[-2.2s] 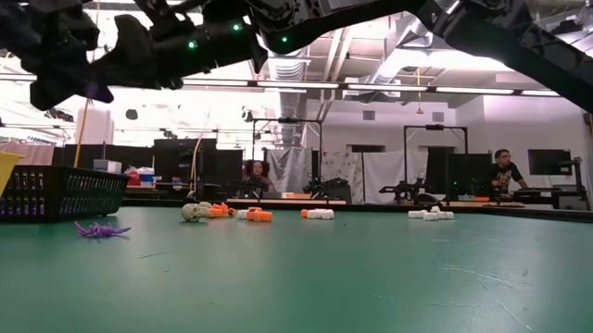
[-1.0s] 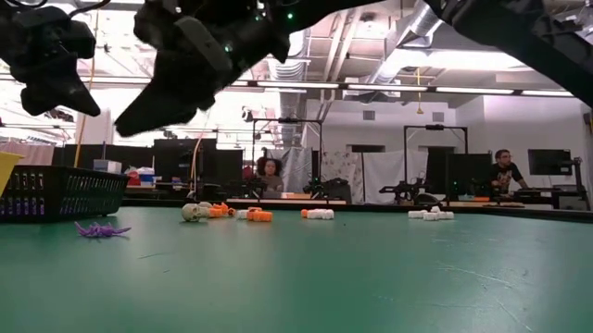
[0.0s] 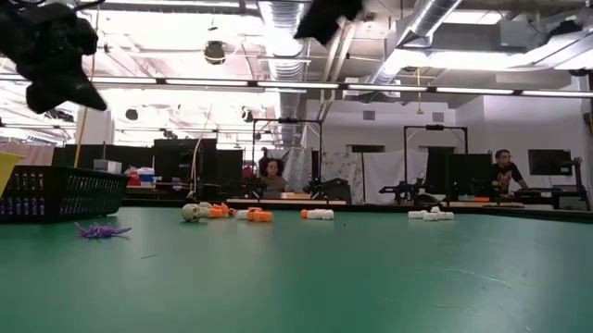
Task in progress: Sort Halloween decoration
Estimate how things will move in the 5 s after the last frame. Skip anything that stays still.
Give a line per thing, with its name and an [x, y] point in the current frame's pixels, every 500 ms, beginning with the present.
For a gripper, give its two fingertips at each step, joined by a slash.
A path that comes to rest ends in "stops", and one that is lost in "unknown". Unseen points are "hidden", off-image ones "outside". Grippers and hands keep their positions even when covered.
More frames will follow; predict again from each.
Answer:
purple toy spider: [102, 230] [102, 230] [102, 230] [102, 230] hidden [108, 230] [115, 228] [106, 203] [94, 128] [109, 96] [109, 87]
robot's left gripper: [103, 107]/[103, 107] [128, 83]/[128, 83] [131, 79]/[131, 79] [131, 79]/[131, 79] [131, 81]/[131, 81] [128, 86]/[128, 86] stops
robot's right gripper: [295, 27]/[290, 38] [266, 77]/[264, 85] [134, 121]/[148, 130] [66, 188]/[91, 183] [71, 246]/[99, 228] [92, 248]/[115, 241] [102, 242]/[104, 241] [87, 185]/[88, 185] [72, 104]/[72, 105] [95, 71]/[95, 71] [104, 54]/[104, 54]

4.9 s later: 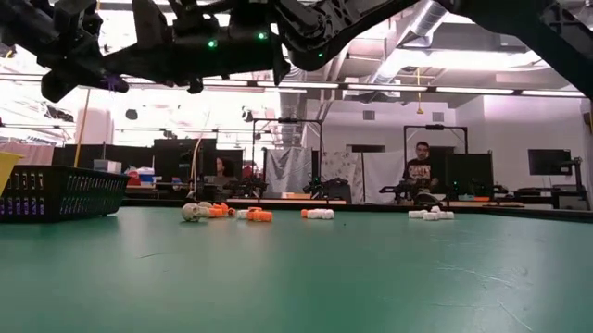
purple toy spider: [111, 82] [98, 107] [104, 113] [111, 119] [112, 121] [102, 117] hidden [98, 127] [105, 137] [101, 134] hidden
robot's left gripper: [128, 88]/[128, 88] [129, 88]/[129, 88] [128, 89]/[128, 89] [128, 89]/[128, 89] [118, 70]/[118, 70] [115, 91]/[115, 91] [103, 137]/[103, 137] [74, 139]/[74, 139] [100, 112]/[100, 112] [113, 127]/[113, 127] [91, 140]/[91, 140]
robot's right gripper: [103, 59]/[103, 59] [87, 84]/[87, 84] [74, 118]/[84, 121] [68, 117]/[91, 123] [85, 106]/[106, 116] [74, 92]/[96, 103] [69, 86]/[91, 97] [69, 107]/[90, 117] [75, 117]/[96, 126] [69, 102]/[91, 112] [74, 115]/[96, 123]

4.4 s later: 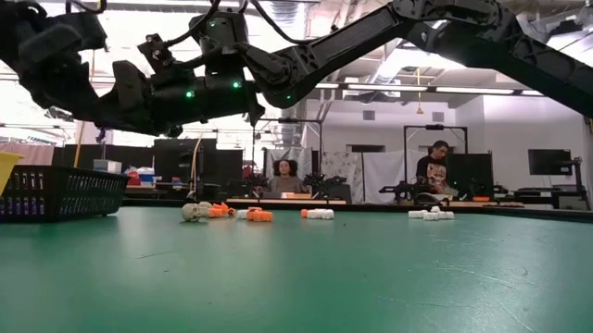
small toy skull: [204, 209] [204, 209] [204, 209] [204, 209] [204, 209] hidden [229, 208] stops
robot's left gripper: [115, 121]/[115, 121] [94, 141]/[94, 141] [98, 124]/[98, 124] [121, 60]/[121, 60] [122, 58]/[122, 58] [122, 58]/[122, 58] [122, 59]/[122, 59] [118, 49]/[118, 49] outside outside outside
robot's right gripper: [70, 106]/[92, 115] [66, 99]/[88, 110] [176, 174]/[189, 173] [186, 192]/[197, 192] [191, 219]/[202, 218] [203, 226]/[206, 226] [206, 196]/[207, 196] [257, 109]/[258, 109] [259, 124]/[261, 125] [225, 152]/[237, 155] [218, 160]/[234, 164]

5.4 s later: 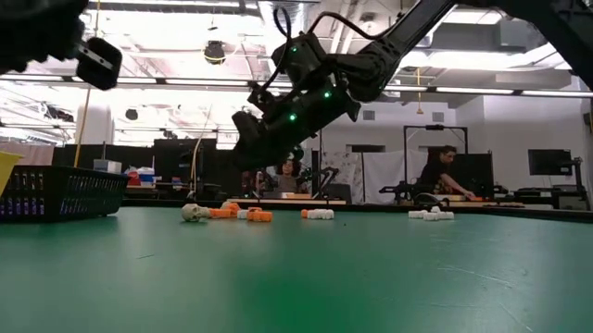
small toy skull: [229, 208] [229, 208] [229, 208] hidden hidden [271, 206] [276, 208] [277, 209] [277, 209] [277, 209] hidden
orange toy blaster: [231, 210] [231, 210] [231, 210] [232, 211] hidden [250, 210] [280, 183] [315, 205] [322, 212] stops
robot's left gripper: outside [154, 64]/[154, 64] [140, 122]/[140, 122] [151, 122]/[151, 122] stops
robot's right gripper: [221, 167]/[238, 169] [216, 168]/[235, 172] [203, 183]/[224, 186] [216, 208]/[237, 207] [225, 211]/[238, 211] [230, 212]/[234, 212] [259, 165]/[263, 164] [264, 190]/[282, 188] [261, 216]/[278, 212] [270, 223]/[280, 221] [276, 216]/[280, 214]

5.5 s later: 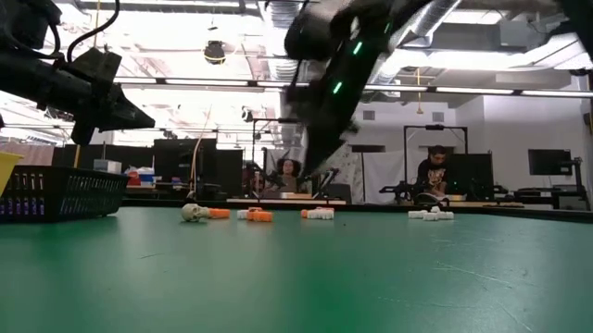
robot's right gripper: [305, 172]/[308, 171] [487, 98]/[487, 99] outside outside outside outside outside outside outside outside outside

